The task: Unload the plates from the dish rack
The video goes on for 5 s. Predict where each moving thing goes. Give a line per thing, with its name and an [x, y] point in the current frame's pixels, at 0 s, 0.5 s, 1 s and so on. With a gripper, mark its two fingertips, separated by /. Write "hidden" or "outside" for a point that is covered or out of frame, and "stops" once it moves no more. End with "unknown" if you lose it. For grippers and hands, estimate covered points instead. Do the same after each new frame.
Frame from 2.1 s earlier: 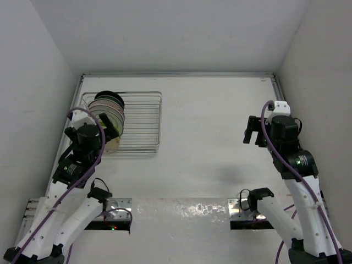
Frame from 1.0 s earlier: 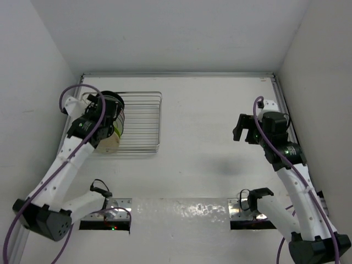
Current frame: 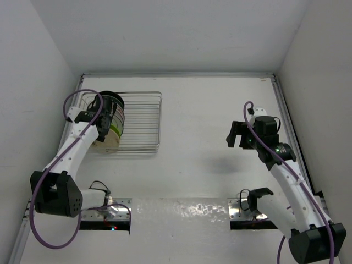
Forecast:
cream plate: [105, 141] [104, 141] [104, 140] [100, 132] [102, 112] [156, 114] [205, 117] [206, 117] [209, 113] [212, 109] [212, 109]
robot's left gripper: [100, 136]/[104, 125] [102, 138]/[106, 128] [104, 132]/[105, 130] [100, 128]/[101, 127] [94, 87]/[94, 86] [192, 108]/[193, 109] [204, 130]/[204, 131] [205, 122]/[206, 131] [179, 120]/[193, 136] [125, 110]/[147, 103] [98, 125]/[108, 108]
robot's right gripper: [228, 138]/[247, 139] [227, 138]/[246, 138] [226, 137]/[246, 138] [226, 137]/[246, 137] [226, 133]/[246, 135] [235, 95]/[249, 105] [215, 103]/[226, 111] [216, 115]/[217, 115] [227, 109]/[227, 109] [218, 100]/[227, 110] [226, 102]/[242, 112]

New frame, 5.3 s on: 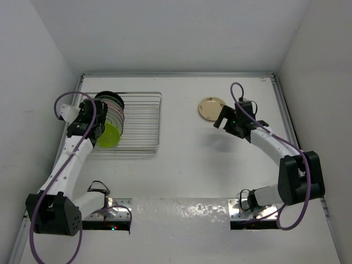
lime green plate: [104, 134] [104, 134] [104, 134] [101, 132] [132, 118] [171, 102] [195, 110] [208, 108] [215, 103] [214, 103] [212, 107]
robot's left gripper: [96, 124]/[100, 113] [102, 127]/[105, 117] [102, 128]/[104, 122] [100, 124]/[101, 123] [92, 99]/[93, 99] [175, 92]/[176, 93] [201, 126]/[201, 127] [202, 118]/[205, 135] [165, 117]/[182, 132] [131, 117]/[154, 119] [125, 117]/[147, 111]
robot's right gripper: [215, 124]/[232, 131] [214, 124]/[230, 130] [212, 125]/[228, 132] [212, 126]/[228, 132] [212, 124]/[228, 130] [210, 92]/[224, 99] [211, 99]/[225, 105] [212, 111]/[213, 111] [225, 105]/[226, 106] [220, 102]/[225, 106] [210, 107]/[227, 111]

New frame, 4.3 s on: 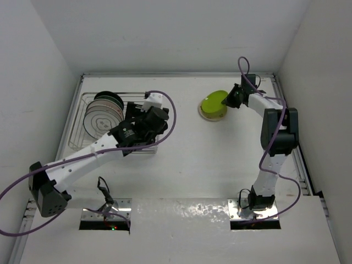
white plate with black outline pattern: [103, 125] [103, 125] [103, 125] [103, 125] [103, 125] [102, 125] [98, 115] [129, 101] [182, 101] [196, 112] [205, 110]
robot's left gripper: [133, 116]/[156, 120] [126, 118]/[148, 114] [110, 118]/[123, 105] [101, 119]/[105, 107] [102, 120]/[105, 110] [103, 114]/[104, 112] [96, 111]/[96, 111] [109, 66]/[109, 66] [189, 121]/[189, 122] [203, 123]/[203, 123] [195, 115]/[202, 134]
robot's right gripper: [223, 102]/[224, 103] [212, 108]/[227, 114] [218, 113]/[237, 116] [214, 120]/[233, 122] [212, 121]/[230, 123] [211, 120]/[229, 122] [211, 119]/[229, 121] [206, 108]/[222, 113] [219, 89]/[231, 98] [207, 114]/[213, 118] [216, 110]/[217, 111]

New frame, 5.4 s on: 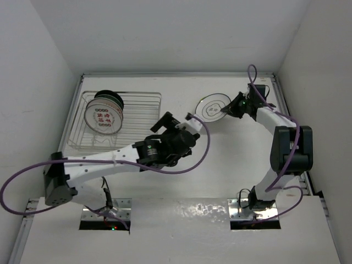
white plate with black outline pattern: [213, 108] [203, 131] [198, 140] [197, 145] stops
white plate with red characters: [103, 119] [103, 119] [103, 119] [103, 119] [103, 119] [103, 119] [103, 119] [102, 114] [106, 90] [171, 93] [193, 118]
robot's left gripper: [162, 119]/[181, 133] [122, 116]/[146, 113] [117, 118]/[140, 111] [99, 113]/[116, 100] [92, 113]/[100, 96] [98, 113]/[103, 99] [101, 109]/[103, 105] [99, 108]/[100, 106] [93, 80]/[94, 80] [185, 110]/[185, 110] [199, 128]/[199, 129]
robot's right gripper: [222, 110]/[223, 110] [212, 131]/[212, 132] [206, 140]/[207, 140] [200, 142]/[215, 147] [222, 140]/[241, 142] [217, 143]/[235, 144] [216, 143]/[234, 145] [216, 143]/[234, 144] [209, 127]/[226, 128] [217, 91]/[231, 100] [200, 119]/[209, 124]

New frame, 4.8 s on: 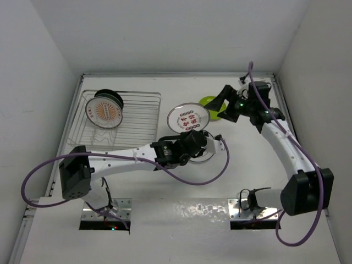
white plate with red characters: [189, 118] [202, 116] [205, 139] [201, 146] [197, 145] stops
white plate with orange sunburst: [104, 113] [104, 113] [104, 113] [104, 113] [104, 113] [104, 113] [102, 107] [100, 99] [126, 73] [188, 108] [197, 115]
robot's left gripper: [193, 130]/[194, 131] [197, 121]/[201, 141] [151, 100]/[176, 108] [119, 100]/[141, 93] [105, 98]/[121, 84] [98, 102]/[106, 88] [103, 101]/[104, 98] [98, 94]/[98, 93] [136, 66]/[137, 66] [198, 128]/[199, 129] [205, 133]/[205, 134]
robot's right gripper: [205, 106]/[217, 114] [209, 120]/[209, 120] [213, 141]/[213, 142] [204, 141]/[221, 142] [206, 142]/[224, 141] [208, 138]/[227, 136] [208, 140]/[226, 138] [208, 140]/[226, 138] [204, 118]/[221, 121] [214, 105]/[225, 114] [212, 115]/[223, 124]

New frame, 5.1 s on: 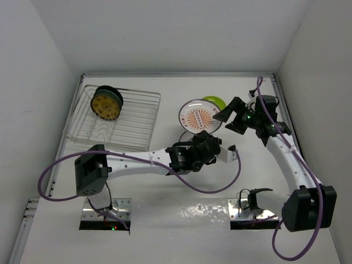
white plate with orange sunburst: [200, 117] [201, 126] [203, 139] [200, 147] [197, 144] stops
yellow patterned plate: [106, 107] [106, 107] [106, 107] [106, 107] [106, 107] [106, 107] [106, 107] [106, 107] [114, 92] [152, 86] [199, 121]
robot's left gripper: [205, 131]/[205, 132] [209, 128]/[210, 140] [178, 117]/[195, 135] [121, 97]/[141, 89] [100, 100]/[111, 83] [97, 107]/[101, 93] [102, 102]/[105, 93] [105, 98]/[105, 97] [102, 88]/[102, 87] [169, 88]/[169, 88] [201, 135]/[202, 136]
robot's right gripper: [214, 116]/[225, 125] [214, 119]/[214, 119] [217, 136]/[217, 136] [211, 143]/[217, 146] [204, 135]/[222, 136] [208, 137]/[226, 136] [206, 139]/[224, 138] [206, 139]/[224, 138] [205, 137]/[223, 136] [207, 103]/[223, 109] [209, 108]/[224, 115]

